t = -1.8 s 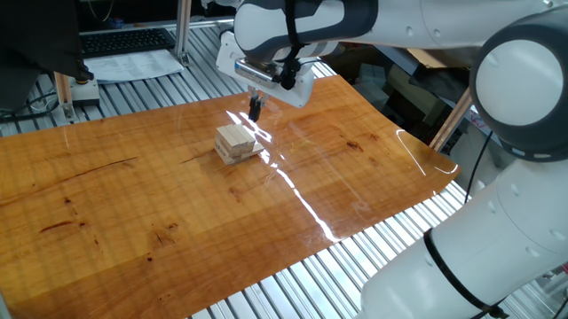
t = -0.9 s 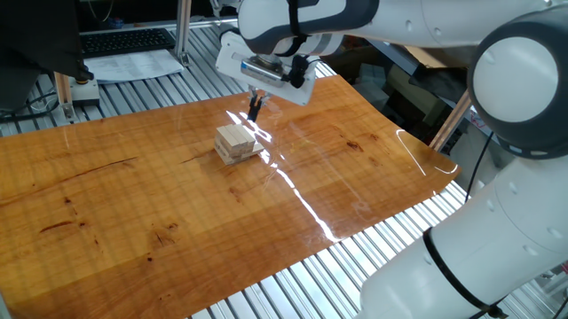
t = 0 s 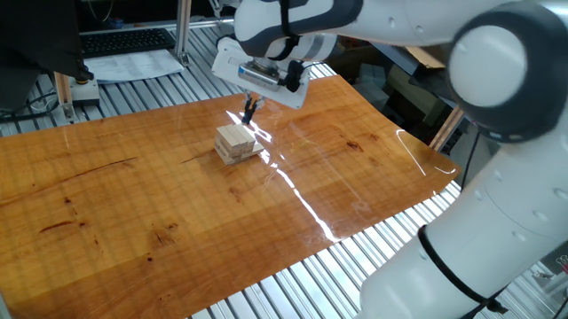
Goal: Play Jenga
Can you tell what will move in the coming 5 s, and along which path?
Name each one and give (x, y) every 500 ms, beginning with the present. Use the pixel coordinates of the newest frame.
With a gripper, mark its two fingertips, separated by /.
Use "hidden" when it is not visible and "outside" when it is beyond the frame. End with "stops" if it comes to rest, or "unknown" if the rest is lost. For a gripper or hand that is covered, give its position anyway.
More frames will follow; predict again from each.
gripper: (247, 123)/(247, 123) (239, 116)/(239, 116) (239, 112)/(239, 112) (241, 108)/(241, 108) (242, 104)/(242, 104) (242, 104)/(242, 104) (241, 104)/(241, 104) (242, 104)/(242, 104) (245, 105)/(245, 105) (245, 112)/(245, 112) (245, 113)/(245, 113)

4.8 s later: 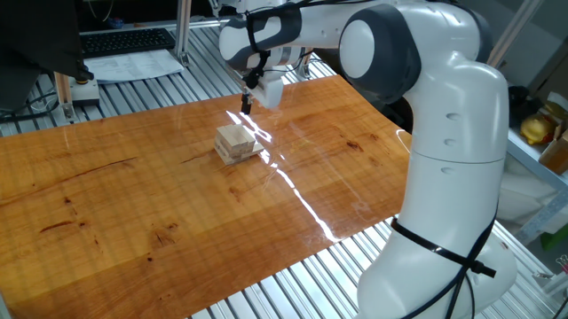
gripper: (245, 113)/(245, 113) (245, 113)/(245, 113) (246, 117)/(246, 117) (245, 117)/(245, 117) (245, 118)/(245, 118) (248, 117)/(248, 117) (262, 120)/(262, 120) (264, 125)/(264, 125) (267, 132)/(267, 132) (267, 134)/(267, 134) (273, 145)/(273, 145)

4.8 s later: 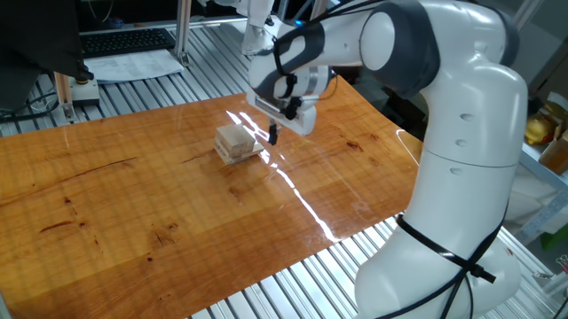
gripper: (272, 144)/(272, 144) (275, 146)/(275, 146) (272, 145)/(272, 145) (268, 146)/(268, 146) (266, 144)/(266, 144) (266, 144)/(266, 144) (266, 144)/(266, 144) (275, 150)/(256, 135) (271, 155)/(251, 139) stops

